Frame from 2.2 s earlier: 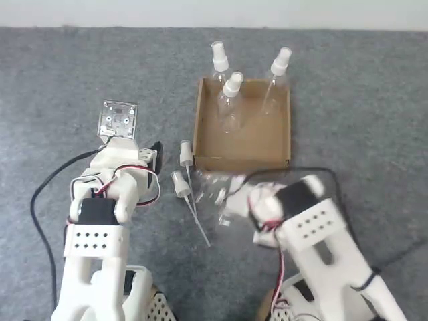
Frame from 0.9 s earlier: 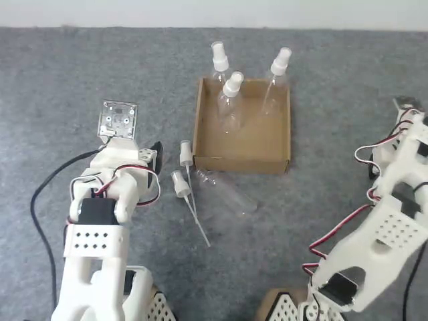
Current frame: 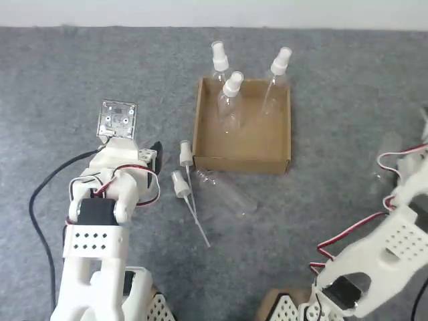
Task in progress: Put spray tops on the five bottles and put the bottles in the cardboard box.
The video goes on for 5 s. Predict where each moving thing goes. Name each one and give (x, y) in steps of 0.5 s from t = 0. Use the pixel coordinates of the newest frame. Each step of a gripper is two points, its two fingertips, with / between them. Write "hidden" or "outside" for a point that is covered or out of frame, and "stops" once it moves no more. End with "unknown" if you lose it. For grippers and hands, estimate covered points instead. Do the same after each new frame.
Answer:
clear plastic bottle: (388, 157) hidden hidden hidden hidden (371, 146) hidden hidden hidden hidden hidden
white spray top with tube: (187, 199) (187, 199) (187, 199) (187, 199) (187, 199) (187, 199) (187, 199) (184, 202) (180, 205) (165, 205) (147, 204)
left gripper: (134, 140)/(159, 141) (133, 139)/(159, 139) (133, 138)/(159, 138) (133, 138)/(159, 138) (133, 138)/(159, 138) (134, 140)/(160, 140) (135, 144)/(160, 146) (149, 162)/(171, 164) (163, 180)/(182, 182) (156, 181)/(173, 183) (144, 178)/(159, 180)
right gripper: (399, 175)/(423, 169) (359, 171)/(388, 163) (340, 161)/(369, 149) (356, 156)/(376, 130) (366, 158)/(376, 132) (365, 163)/(376, 140) (348, 173)/(376, 160) (351, 169)/(379, 163) (353, 165)/(382, 165) (349, 172)/(379, 173) (343, 181)/(374, 183)

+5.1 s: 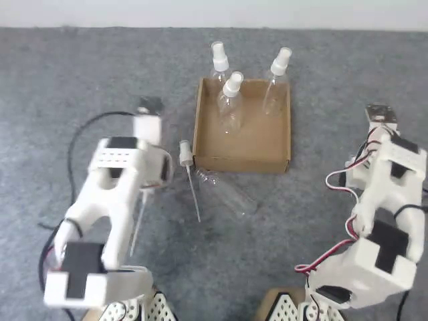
clear plastic bottle: hidden hidden hidden hidden hidden hidden (210, 159) (203, 175) (203, 175) (204, 172) (204, 169)
white spray top with tube: (143, 203) (137, 190) (137, 191) (137, 191) (135, 179) (124, 145) (107, 102) (138, 103) (152, 119) (162, 126) (172, 134)
left gripper: (141, 178)/(156, 179) (133, 162)/(148, 163) (133, 163)/(148, 165) (133, 163)/(148, 165) (130, 146)/(146, 147) (116, 103)/(131, 101) (85, 67)/(101, 60) (111, 69)/(127, 61) (128, 85)/(144, 79) (140, 96)/(157, 90) (152, 107)/(170, 102)
right gripper: (342, 183)/(373, 185) (343, 185)/(371, 183) (339, 174)/(364, 166) (339, 176)/(362, 168) (327, 162)/(349, 153) (281, 136)/(302, 124) (191, 163)/(215, 142) (181, 177)/(206, 156) (180, 176)/(205, 155) (178, 173)/(201, 150) (176, 170)/(197, 144)

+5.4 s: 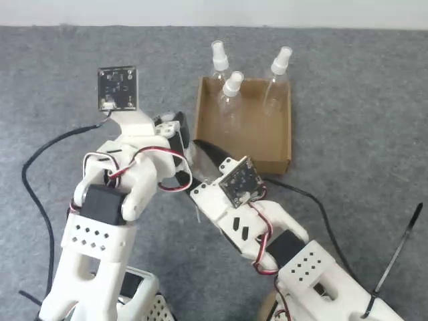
clear plastic bottle: (204, 167) (205, 164) (208, 158) (207, 130) (209, 129) (216, 137) (255, 107) (274, 104) (272, 112) (270, 116) (274, 117)
white spray top with tube: (181, 140) (181, 138) (190, 135) (190, 103) (196, 102) (209, 108) (254, 76) (275, 75) (273, 85) (270, 92) (274, 94)
left gripper: (161, 116)/(181, 112) (156, 121)/(189, 115) (115, 115)/(152, 111) (146, 146)/(186, 154) (162, 149)/(205, 166) (164, 148)/(209, 164) (136, 151)/(173, 157) (118, 152)/(150, 153) (115, 152)/(146, 153) stops
right gripper: (174, 167)/(194, 140) (178, 165)/(197, 138) (183, 152)/(207, 133) (181, 118)/(209, 104) (185, 116)/(215, 104) (196, 119)/(225, 108) (238, 83)/(268, 78) (260, 79)/(288, 77) (258, 89)/(285, 85) (257, 95)/(282, 93) (261, 97)/(286, 94)

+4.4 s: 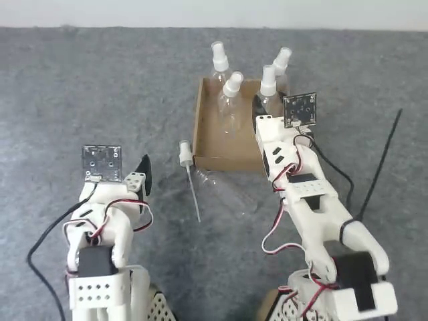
white spray top with tube: (269, 92) (274, 94) (274, 92) (274, 89) (274, 90) (273, 92) (278, 92) (279, 93) (282, 99) stops
right gripper: (255, 95)/(282, 92) (261, 97)/(286, 94) (260, 95)/(286, 92) (260, 92)/(286, 90) (260, 94)/(286, 92) (260, 94)/(286, 92) (265, 94)/(292, 92) (265, 95)/(293, 92) (265, 96)/(304, 93) (266, 97)/(310, 96) (266, 98)/(314, 97)

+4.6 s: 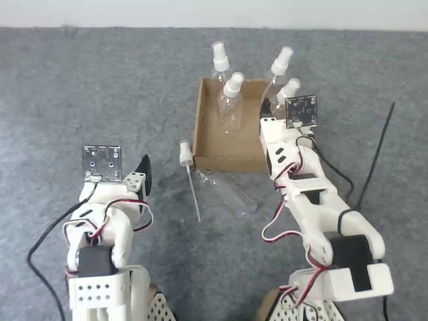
clear plastic bottle: (228, 193) (228, 193) (228, 193) (228, 193) (228, 193) (228, 193) hidden hidden hidden hidden (332, 161)
white spray top with tube: (284, 99) (284, 99) (284, 100) (284, 100) hidden (274, 101) stops
left gripper: (115, 153)/(146, 154) (115, 153)/(146, 154) (115, 153)/(146, 154) (115, 153)/(146, 154) (115, 153)/(146, 154) (115, 153)/(146, 154) (115, 153)/(146, 154) (115, 153)/(146, 154) (117, 149)/(148, 151) (121, 142)/(152, 143) (131, 137)/(163, 139)
right gripper: (266, 98)/(312, 96) (266, 98)/(315, 97) (266, 98)/(317, 97) (266, 93)/(317, 92) (270, 69)/(324, 70) (224, 121)/(265, 104) (207, 172)/(237, 149) (209, 199)/(230, 179) (232, 191)/(249, 175) (275, 175)/(293, 161) (322, 169)/(342, 157)

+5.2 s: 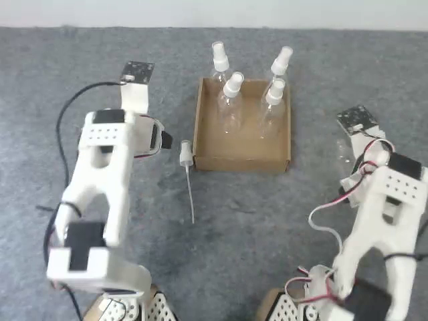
clear plastic bottle: (353, 165) (353, 171) (352, 177) (354, 181) (358, 183) hidden hidden hidden hidden hidden (210, 170)
white spray top with tube: (188, 172) (186, 172) (174, 173) (162, 171) (165, 164) hidden hidden hidden hidden hidden (112, 130)
left gripper: (141, 138)/(172, 142) (159, 146)/(187, 150) (163, 151)/(184, 155) (161, 152)/(176, 155) (160, 152)/(175, 155) (159, 155)/(174, 158) (158, 158)/(174, 162) (158, 161)/(173, 165) (159, 160)/(174, 164) (143, 136)/(158, 137) (102, 78)/(118, 75)
right gripper: (342, 175)/(363, 165) (342, 182)/(363, 171) (342, 188)/(363, 177) (343, 192)/(364, 181) (347, 192)/(369, 182) (348, 188)/(370, 179) (349, 183)/(371, 175) (349, 189)/(371, 180) (340, 177)/(362, 167) (292, 157)/(315, 144) (192, 173)/(215, 151)

